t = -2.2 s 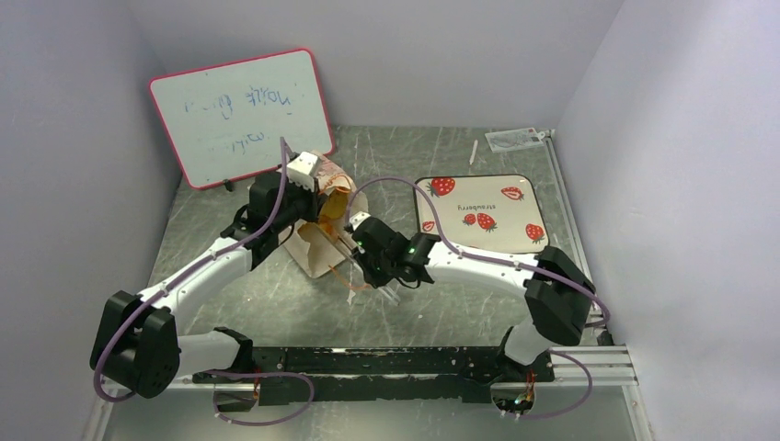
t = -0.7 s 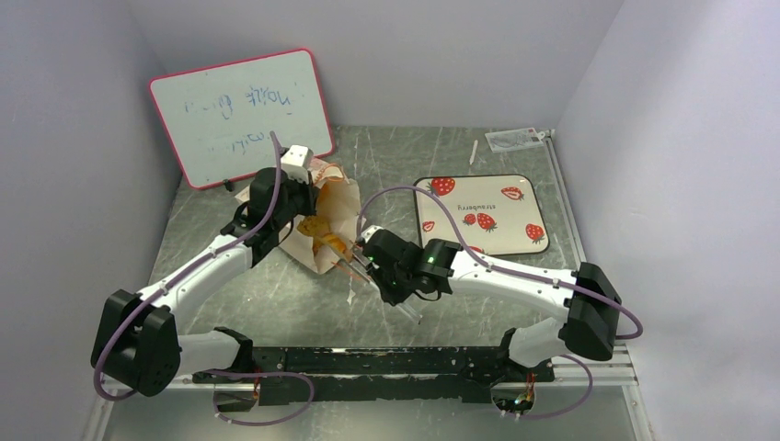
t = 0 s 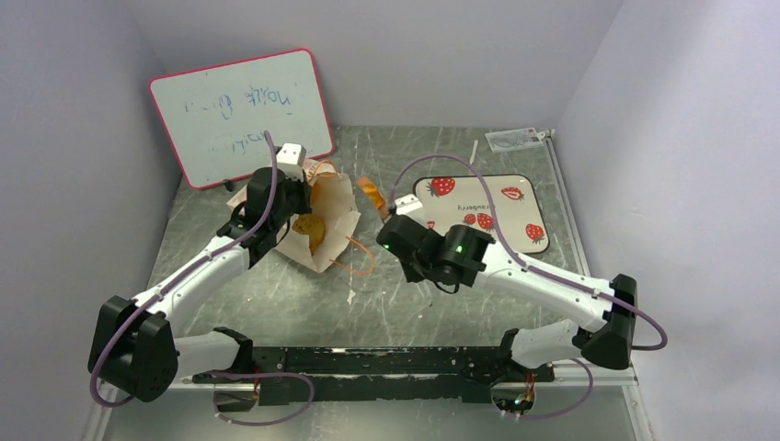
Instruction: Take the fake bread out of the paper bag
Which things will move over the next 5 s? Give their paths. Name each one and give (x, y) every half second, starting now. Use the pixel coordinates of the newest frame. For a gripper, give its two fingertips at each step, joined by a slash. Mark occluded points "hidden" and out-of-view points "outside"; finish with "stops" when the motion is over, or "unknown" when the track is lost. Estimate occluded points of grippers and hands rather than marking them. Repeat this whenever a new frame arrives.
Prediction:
metal tongs with white handles: (397, 233) (428, 236) (442, 237) (440, 232) (441, 232) (442, 237) (441, 239) (441, 239) (445, 238) (449, 232) (449, 231)
small toy baguette: (373, 195) (415, 193) (433, 190) (428, 191) (429, 191) hidden hidden hidden (425, 197) hidden hidden
robot's right gripper: (409, 266)/(416, 263) (437, 264)/(444, 263) (446, 255)/(453, 254) (441, 248)/(451, 245) (439, 248)/(453, 245) (440, 255)/(454, 253) (437, 257)/(451, 255) (437, 260)/(451, 258) (442, 257)/(455, 256) (445, 250)/(458, 250) (443, 247)/(456, 248)

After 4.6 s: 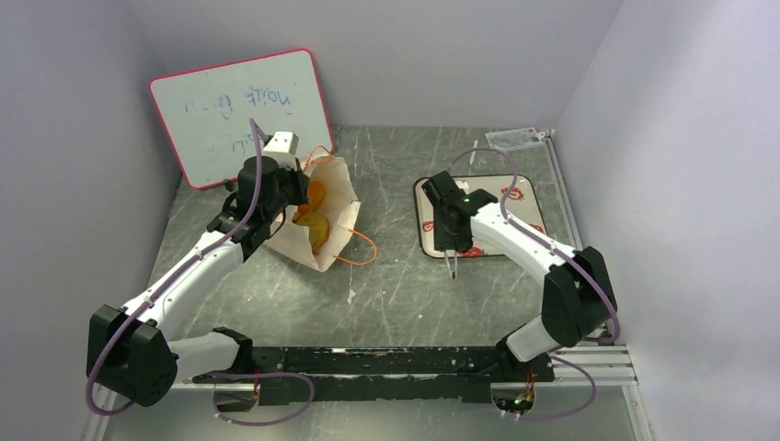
paper bag with orange handles: (306, 214) (306, 214) (306, 214) (306, 219) (307, 220) (309, 220) (311, 219) (314, 216) (317, 214) (321, 213) (324, 212)
metal tongs with white handles: (448, 231) (450, 231) (453, 236) (453, 235) (436, 237) (406, 240) (395, 240) (393, 239) (388, 243) (382, 250) (378, 252)
yellow-brown bread slice: (313, 228) (313, 228) (313, 228) (312, 232) (313, 233) (316, 232) (319, 230) (322, 227) (326, 225) (330, 224) (331, 222)
long orange bread loaf: (312, 197) (312, 197) (312, 197) (313, 201) (315, 202) (318, 202) (321, 201) (323, 198) (327, 197) (330, 195) (333, 195)
robot's left gripper: (308, 178)/(309, 178) (310, 179)/(311, 179) (310, 179)/(311, 179) (311, 185)/(311, 185) (314, 190)/(315, 190) (319, 191)/(320, 191) (323, 183)/(324, 183) (325, 182)/(325, 182) (331, 182)/(332, 182) (333, 177)/(334, 177) (337, 179)/(337, 179)
robot's right gripper: (443, 249)/(456, 249) (444, 251)/(458, 251) (446, 260)/(458, 261) (443, 267)/(454, 268) (433, 250)/(444, 251) (410, 248)/(421, 248) (393, 249)/(403, 250) (398, 247)/(409, 248) (386, 255)/(396, 256) (379, 261)/(388, 263) (380, 258)/(387, 262)

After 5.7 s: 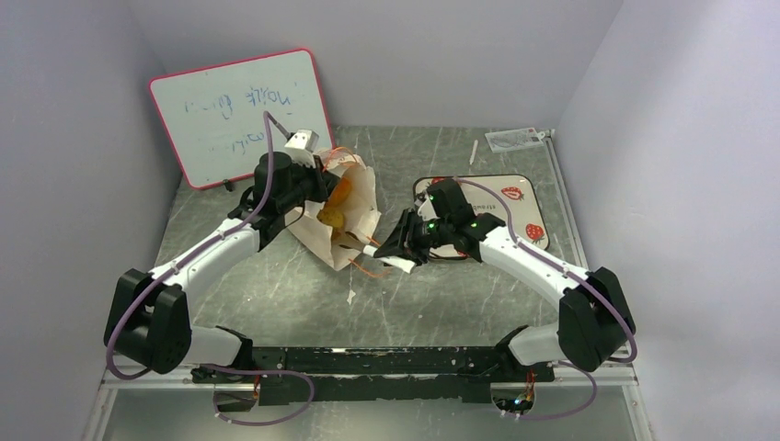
metal tongs with white handles: (377, 251) (379, 246) (380, 244) (381, 241) (381, 238) (386, 232) (392, 224) (398, 219) (395, 234) (393, 240) (392, 240)
yellow-brown bread slice: (331, 219) (333, 219) (335, 219) (338, 219) (339, 218) (340, 214) stops
robot's right gripper: (376, 255)/(384, 262) (379, 251)/(385, 258) (383, 245)/(388, 253) (389, 239)/(393, 247) (389, 241)/(393, 250) (377, 236)/(382, 243) (388, 234)/(394, 240) (401, 226)/(408, 230) (402, 244)/(408, 249) (397, 246)/(404, 251) (396, 247)/(402, 252)

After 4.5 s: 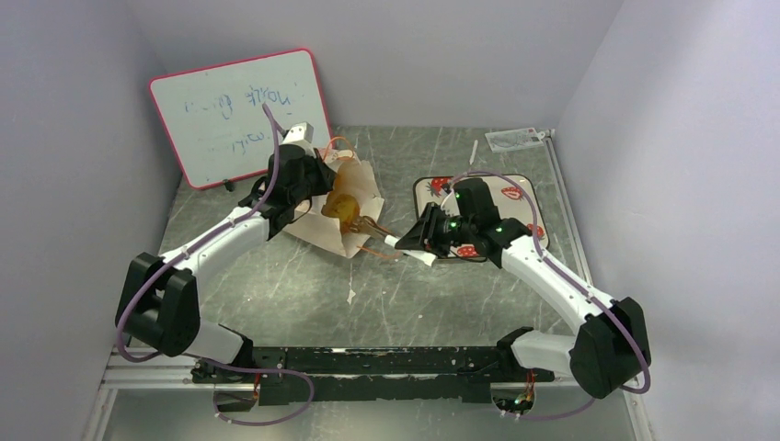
metal tongs with white handles: (392, 240) (392, 240) (391, 240) (391, 242) (387, 242) (380, 238) (379, 234) (378, 231) (371, 240) (376, 236) (393, 230)
yellow-brown bread slice: (342, 211) (342, 211) (341, 211) (341, 212) (341, 212) (342, 213) (342, 213) (338, 216) (338, 215) (341, 210) (360, 198)
robot's right gripper: (397, 246)/(404, 251) (395, 246)/(402, 252) (396, 245)/(402, 251) (395, 246)/(402, 252) (392, 246)/(399, 252) (385, 242)/(391, 249) (384, 238)/(390, 243) (385, 238)/(390, 243) (374, 244)/(380, 248) (381, 243)/(384, 246) (399, 240)/(403, 242)

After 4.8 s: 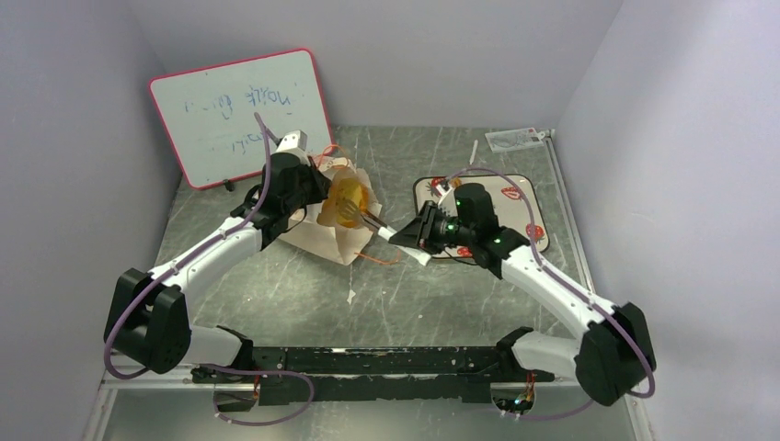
metal tongs with white handles: (384, 231) (411, 227) (431, 219) (452, 217) (470, 214) (463, 221) (470, 226) (471, 228) (474, 226) (477, 231) (483, 233)
yellow-brown bread slice: (349, 201) (385, 190) (417, 183) (444, 185) (468, 186) (464, 193) (465, 198) (465, 199) (469, 199) (475, 203) (478, 206)
robot's right gripper: (392, 240)/(396, 243) (419, 234)/(423, 237) (433, 224)/(438, 227) (462, 214)/(467, 218) (470, 221)/(474, 225) (464, 228)/(468, 233) (470, 234)/(473, 239) (471, 235)/(474, 240) (473, 231)/(478, 242) (477, 236)/(481, 248) (482, 238)/(486, 250)

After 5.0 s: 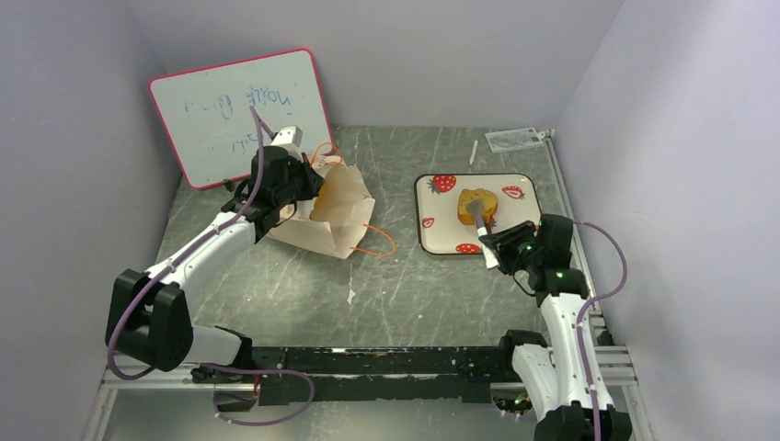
paper bag with orange handles: (318, 211) (318, 212) (318, 212) (318, 212) (319, 212) (319, 212) (322, 213) (329, 217) stops
metal tongs with white handles: (484, 233) (489, 239) (487, 228) (483, 225) (484, 234) (493, 242) (497, 225) (481, 220) (463, 233) (444, 246) (419, 246)
long orange bread loaf: (318, 197) (319, 199) (319, 199) (319, 199) hidden hidden hidden (331, 204) stops
robot's left gripper: (324, 180)/(325, 180) (326, 182)/(327, 182) (326, 181)/(327, 181) (326, 181)/(327, 181) (327, 181)/(327, 181) (327, 181)/(327, 181) (330, 183)/(330, 183) (340, 191)/(340, 191) (342, 191)/(343, 191) (341, 189)/(342, 189) (345, 180)/(346, 180)
robot's right gripper: (482, 238)/(487, 250) (486, 244)/(492, 256) (488, 238)/(491, 245) (482, 231)/(485, 238) (482, 238)/(488, 250) (489, 244)/(495, 256) (494, 232)/(501, 242) (477, 226)/(484, 232) (455, 249)/(460, 253) (449, 258)/(454, 262) (429, 257)/(433, 260)

